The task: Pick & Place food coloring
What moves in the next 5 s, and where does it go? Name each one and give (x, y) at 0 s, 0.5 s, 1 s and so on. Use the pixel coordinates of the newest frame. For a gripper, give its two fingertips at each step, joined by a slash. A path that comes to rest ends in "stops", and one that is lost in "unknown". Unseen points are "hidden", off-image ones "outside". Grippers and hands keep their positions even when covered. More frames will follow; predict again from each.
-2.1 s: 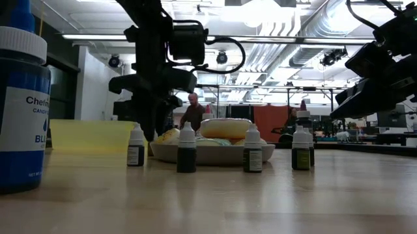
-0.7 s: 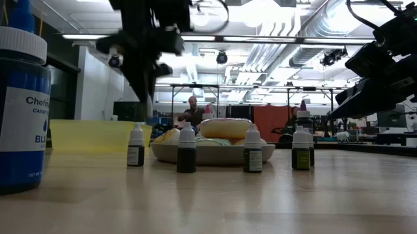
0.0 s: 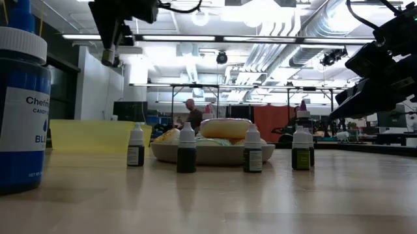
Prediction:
small yellow dropper bottle: (109, 54) (106, 75) (102, 97) (100, 120) hidden hidden hidden hidden hidden hidden hidden
robot's left gripper: (108, 52)/(107, 49) (105, 63)/(105, 62) (96, 104)/(98, 103) (99, 117)/(101, 117) (104, 127)/(107, 127) (108, 128)/(111, 128) (105, 133)/(108, 133) (103, 135)/(110, 135) (104, 130)/(112, 131) (108, 117)/(116, 117) (137, 79)/(144, 77)

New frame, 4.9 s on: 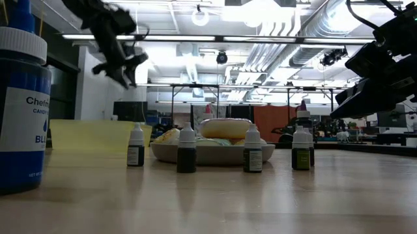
robot's left gripper: (130, 87)/(137, 86) (164, 55)/(168, 54) (162, 77)/(159, 77) (174, 106)/(167, 106) (194, 117)/(184, 120) (204, 123)/(195, 126) (202, 133)/(194, 136) (204, 136)/(196, 138) (202, 137)/(196, 137) (201, 141)/(197, 141) (201, 141)/(198, 141)

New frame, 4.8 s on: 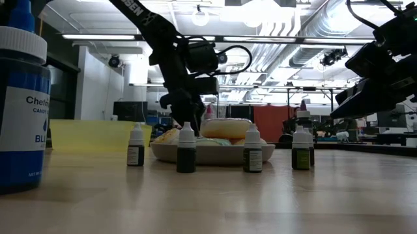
robot's left gripper: (201, 141)/(197, 141) (200, 141)/(198, 141) (199, 140)/(198, 140) (201, 112)/(200, 111) (182, 53)/(180, 52) (141, 17)/(137, 14) (123, 39)/(121, 36) (112, 107)/(114, 106) (128, 124)/(130, 124) (132, 128)/(134, 128) (128, 131)/(130, 131)

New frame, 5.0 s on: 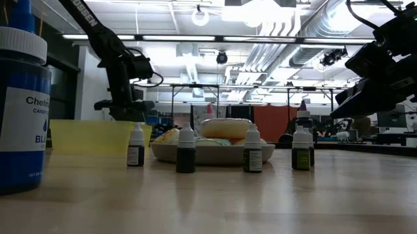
robot's left gripper: (128, 131)/(130, 131) (129, 133)/(132, 134) (128, 133)/(134, 134) (138, 115)/(143, 115) (169, 72)/(175, 72) (183, 68)/(184, 66) (192, 91)/(189, 88) (194, 101)/(192, 98) (202, 116)/(201, 113) (207, 114)/(208, 111) (209, 118)/(209, 115)

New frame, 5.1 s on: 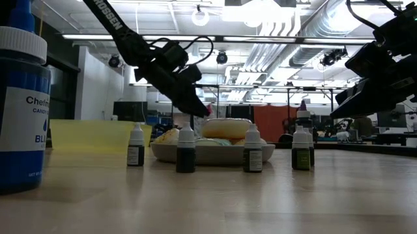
large pink food coloring bottle: (209, 129) (210, 129) (211, 129) (211, 129) (212, 129) (212, 129) (212, 129) (216, 113) (208, 98) (180, 99) (153, 100)
robot's left gripper: (208, 118)/(209, 115) (209, 122)/(209, 120) (211, 120)/(212, 118) (211, 120)/(212, 118) (213, 119)/(213, 116) (215, 119)/(215, 117) (215, 118)/(216, 117) (216, 112)/(217, 111) (217, 72)/(218, 71) (187, 56)/(187, 54) (152, 75)/(153, 73)

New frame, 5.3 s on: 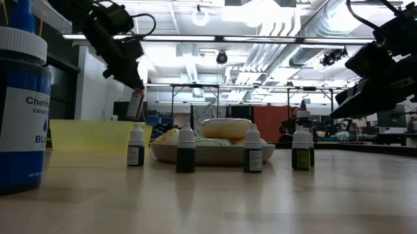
large pink food coloring bottle: (136, 101) (140, 109) (143, 116) (143, 122) (145, 128) stops
robot's left gripper: (140, 90)/(143, 90) (143, 98)/(146, 97) (143, 106)/(147, 105) (144, 112)/(149, 112) (146, 118)/(151, 118) (145, 118)/(152, 117) (145, 115)/(153, 115) (153, 76)/(160, 76) (177, 38)/(182, 37) (184, 49)/(180, 47) (208, 71)/(203, 69)

